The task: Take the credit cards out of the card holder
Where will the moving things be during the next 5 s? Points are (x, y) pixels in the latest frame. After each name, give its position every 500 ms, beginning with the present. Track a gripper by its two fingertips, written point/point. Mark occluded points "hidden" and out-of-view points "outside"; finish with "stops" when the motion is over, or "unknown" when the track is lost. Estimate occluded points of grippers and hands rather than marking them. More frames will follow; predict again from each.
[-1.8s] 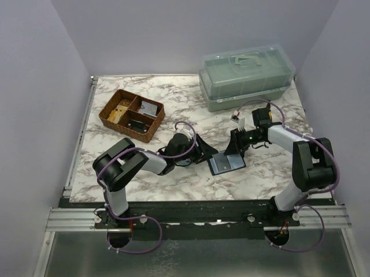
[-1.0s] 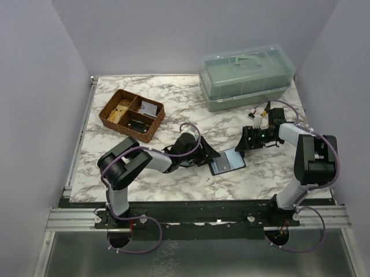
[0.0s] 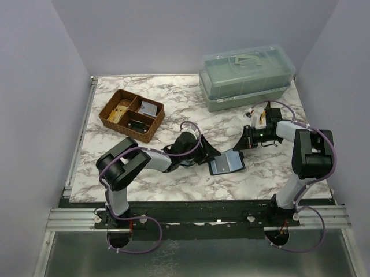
robot's left gripper: (215, 158)/(220, 154) (207, 155)/(216, 149) (199, 160)/(208, 154) (197, 156)/(204, 149) (199, 161)/(206, 157) (205, 161)/(207, 159) (206, 166)/(209, 164) (207, 166)/(209, 164) (211, 161)/(214, 160) (213, 161)/(217, 159) (214, 160)/(217, 157)
robot's right gripper: (234, 149)/(234, 149) (233, 149)/(234, 148) (234, 149)/(234, 149) (236, 146)/(240, 144) (232, 162)/(230, 144) (220, 172)/(218, 152) (220, 175)/(218, 156) (220, 172)/(219, 153) (220, 170)/(219, 153) stops

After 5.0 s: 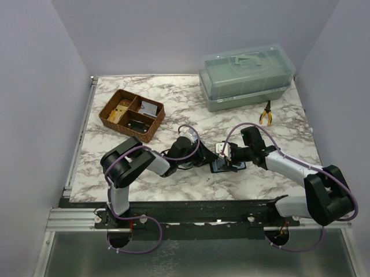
black card holder with blue sleeves: (227, 161) (227, 161) (227, 161) (227, 161) (227, 160) (227, 159) (226, 158) (225, 157) (225, 156) stops
robot's right gripper: (220, 167)/(220, 153) (220, 167)/(220, 153) (221, 170)/(220, 152) (221, 171)/(220, 154) (221, 168)/(221, 155) (222, 165)/(222, 154) (221, 161)/(222, 154) (221, 165)/(221, 156) (221, 166)/(221, 156) (221, 162)/(221, 157) (221, 160)/(222, 153)

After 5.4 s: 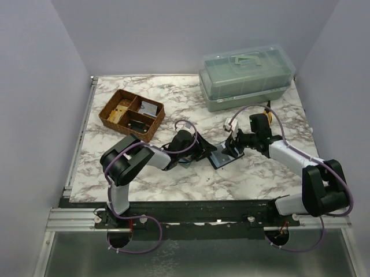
robot's left gripper: (211, 153)/(216, 148) (208, 149)/(213, 145) (202, 150)/(206, 147) (204, 149)/(207, 146) (209, 146)/(213, 143) stops
robot's right gripper: (221, 152)/(225, 141) (215, 152)/(224, 145) (213, 154)/(223, 147) (214, 152)/(223, 146) (216, 151)/(223, 146) (220, 152)/(226, 148) (221, 153)/(224, 151) stops

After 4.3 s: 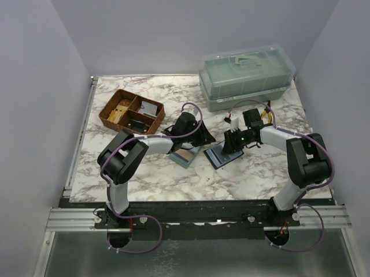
robot's left gripper: (211, 142)/(215, 140) (210, 143)/(214, 141) (210, 146)/(214, 144) (212, 146)/(215, 144) (215, 147)/(218, 145) (219, 145)/(221, 143) (220, 145)/(223, 143) (222, 145)/(224, 143) (226, 144)/(228, 142) (226, 144)/(228, 142) (214, 142)/(220, 137)
robot's right gripper: (222, 153)/(225, 151) (222, 153)/(225, 151) (222, 153)/(225, 151) (222, 153)/(225, 151) (221, 153)/(225, 151) (220, 150)/(229, 143) (222, 153)/(229, 146) (220, 153)/(229, 144) (222, 151)/(229, 144) (229, 147)/(229, 146) (232, 142)/(232, 142)

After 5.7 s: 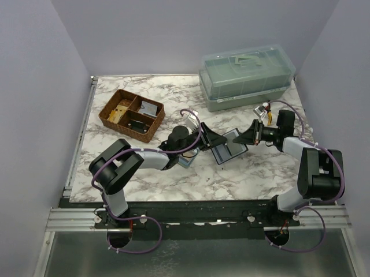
black card holder with blue sleeves: (229, 147) (233, 146) (234, 147) (232, 147) (236, 148) (239, 145) (241, 146) stops
black credit card: (225, 149) (228, 148) (228, 149) (227, 148) (222, 143) (202, 135) (161, 118) (151, 121) (141, 124) (138, 125) (138, 126)
robot's left gripper: (223, 141)/(226, 139) (226, 144)/(228, 143) (229, 144)/(230, 143) (224, 145)/(224, 145) (218, 143)/(218, 143) (200, 134)/(200, 134) (157, 118)/(157, 118) (135, 119)/(135, 119) (135, 121)/(135, 121) (132, 119)/(134, 111) (142, 123)/(146, 110)
robot's right gripper: (233, 140)/(233, 140) (234, 140)/(234, 141) (235, 141)/(235, 141) (237, 141)/(237, 141) (238, 140)/(238, 140) (239, 139)/(239, 139) stops

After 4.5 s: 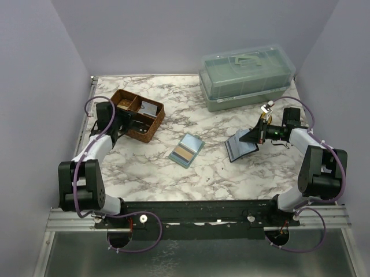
robot's left gripper: (132, 120)/(134, 112) (139, 121)/(144, 109) (183, 138)/(190, 132) (197, 151)/(207, 146) (203, 153)/(212, 148) (199, 148)/(208, 144) (192, 147)/(200, 141) (202, 151)/(209, 146) (213, 151)/(220, 146) (220, 153)/(225, 149) (222, 153)/(225, 151)
robot's right gripper: (240, 139)/(240, 139) (240, 138)/(240, 138) (246, 140)/(246, 140) (250, 141)/(251, 141) (252, 142)/(253, 141) (253, 142)/(255, 141) (255, 140)/(263, 137) (247, 139)/(253, 136) (243, 147)/(249, 146) (241, 148)/(246, 147) (237, 150)/(240, 150)

